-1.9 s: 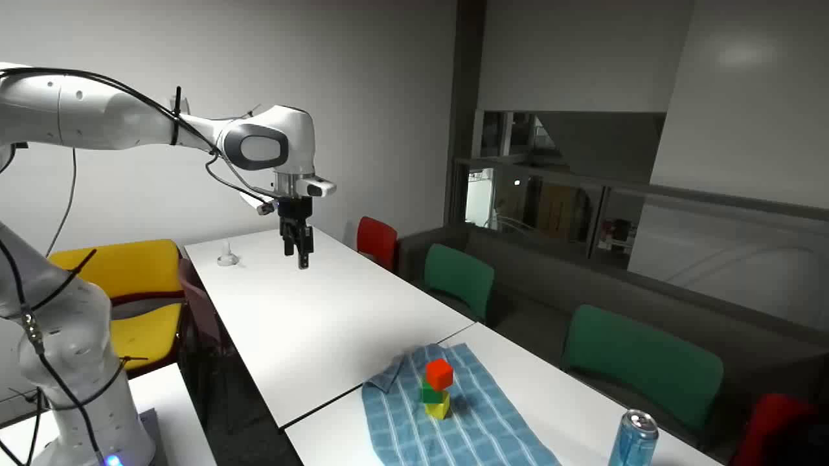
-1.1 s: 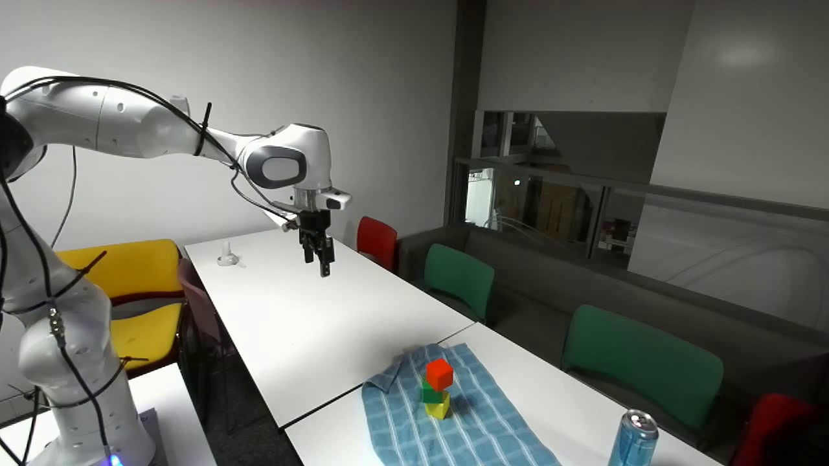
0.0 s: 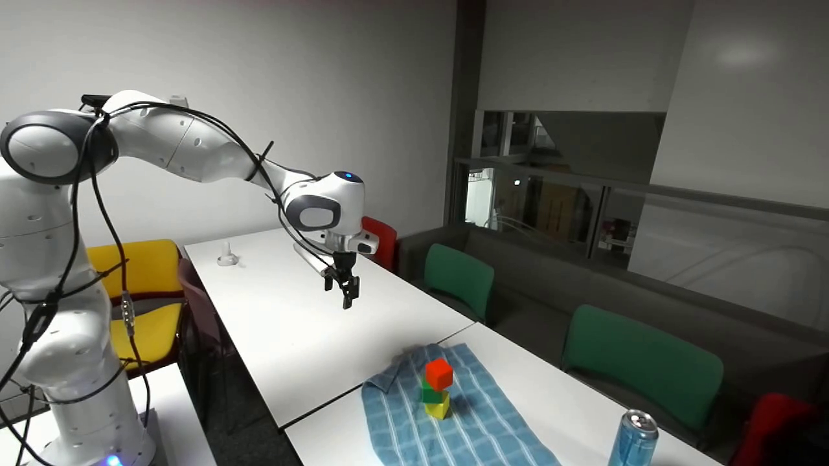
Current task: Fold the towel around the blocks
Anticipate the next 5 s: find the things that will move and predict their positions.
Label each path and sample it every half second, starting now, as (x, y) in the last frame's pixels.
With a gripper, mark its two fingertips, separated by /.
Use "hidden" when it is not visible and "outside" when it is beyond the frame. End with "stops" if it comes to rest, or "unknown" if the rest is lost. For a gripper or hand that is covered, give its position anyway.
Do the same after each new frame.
gripper: (347, 309)/(330, 292) (359, 323)/(340, 307) (364, 353)/(344, 336) (362, 375)/(345, 355) (359, 376)/(347, 353) (359, 374)/(353, 349) (356, 391)/(355, 364) (361, 387)/(363, 359) (364, 378)/(365, 350) stops

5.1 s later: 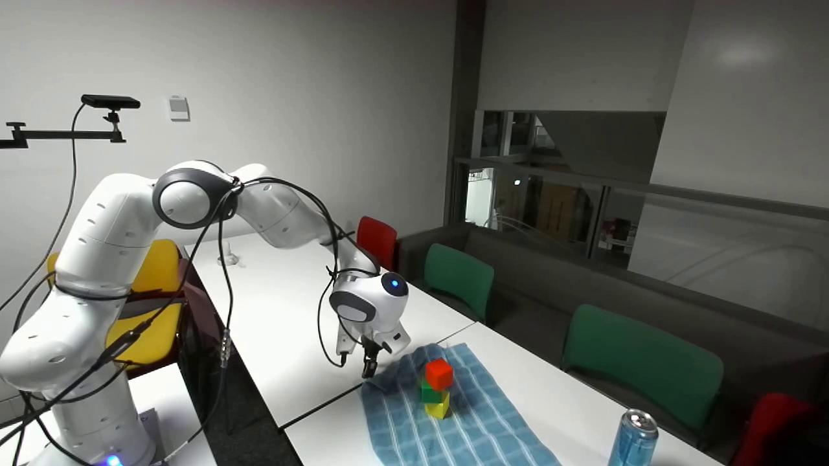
gripper: (365, 377)/(366, 350) (373, 380)/(375, 352) (374, 390)/(379, 361) (375, 390)/(380, 363) (379, 383)/(381, 372) (385, 374)/(385, 373) (396, 366)/(396, 365) (398, 359)/(398, 358) (396, 351)/(396, 350) stops

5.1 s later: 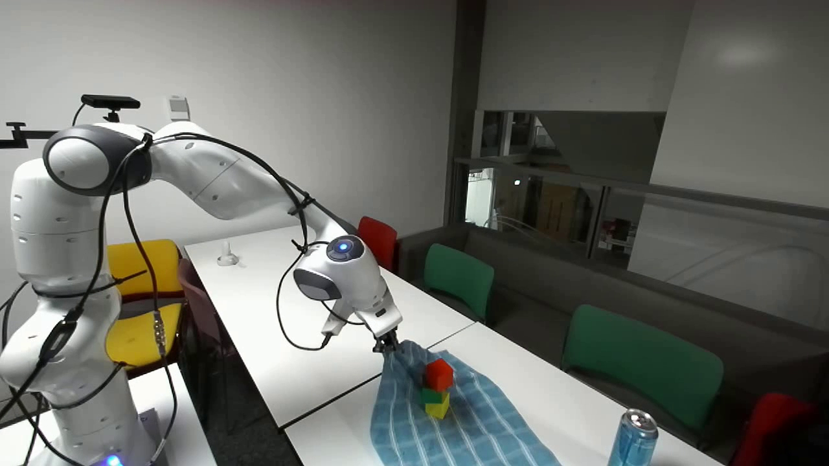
blue striped towel: (453, 417) (455, 417) (459, 416) (460, 417) (461, 418) (463, 423) (465, 427) stops
red block: (439, 374) (438, 381) (429, 458) (427, 461) stops
green block: (433, 391) (431, 395) (425, 428) (425, 432) (425, 436) stops
gripper: (396, 350)/(396, 349) (399, 348)/(399, 347) (411, 335)/(411, 335) (414, 333)/(414, 332) (427, 340)/(427, 339) (444, 369)/(444, 368) (456, 403)/(456, 402) (460, 409)/(462, 404) (449, 407)/(457, 384) (443, 395)/(453, 365) (416, 418)/(432, 391)

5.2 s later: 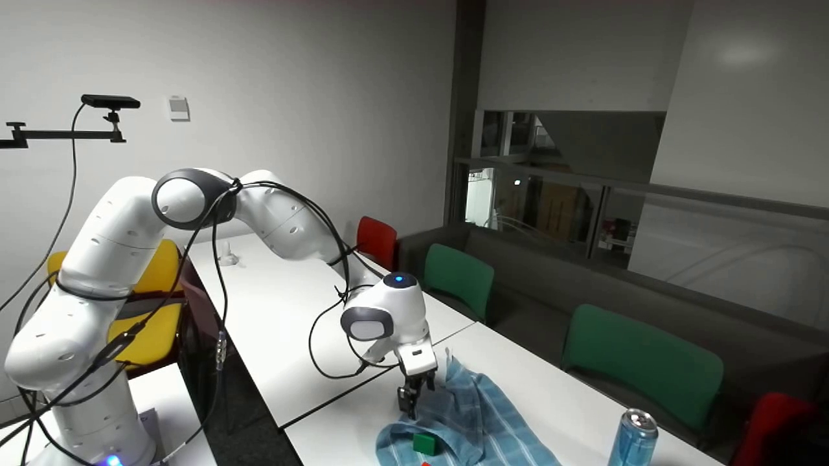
gripper: (416, 418)/(432, 391) (415, 417)/(431, 390) (415, 418)/(431, 391) (423, 436)/(442, 406) outside/(449, 435) outside/(447, 459) outside stops

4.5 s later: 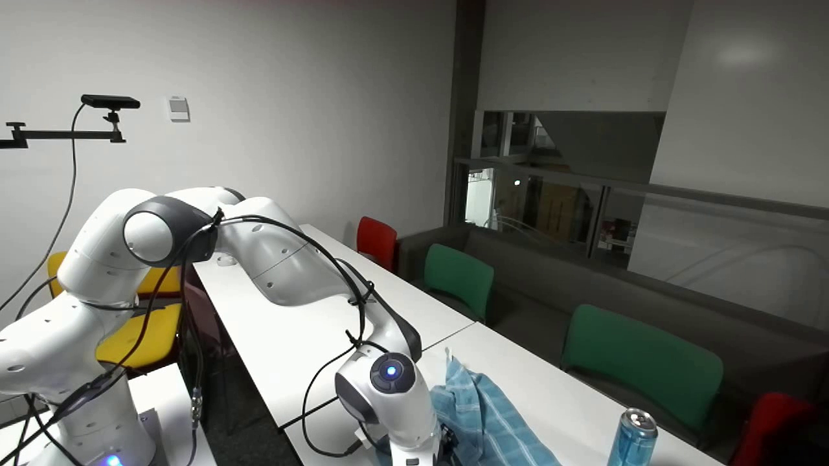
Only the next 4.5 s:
gripper: outside outside outside outside/(448, 465) outside/(444, 451) outside/(438, 434) (401, 454)/(425, 418) (394, 436)/(416, 400) (387, 426)/(408, 390) (387, 425)/(407, 389)

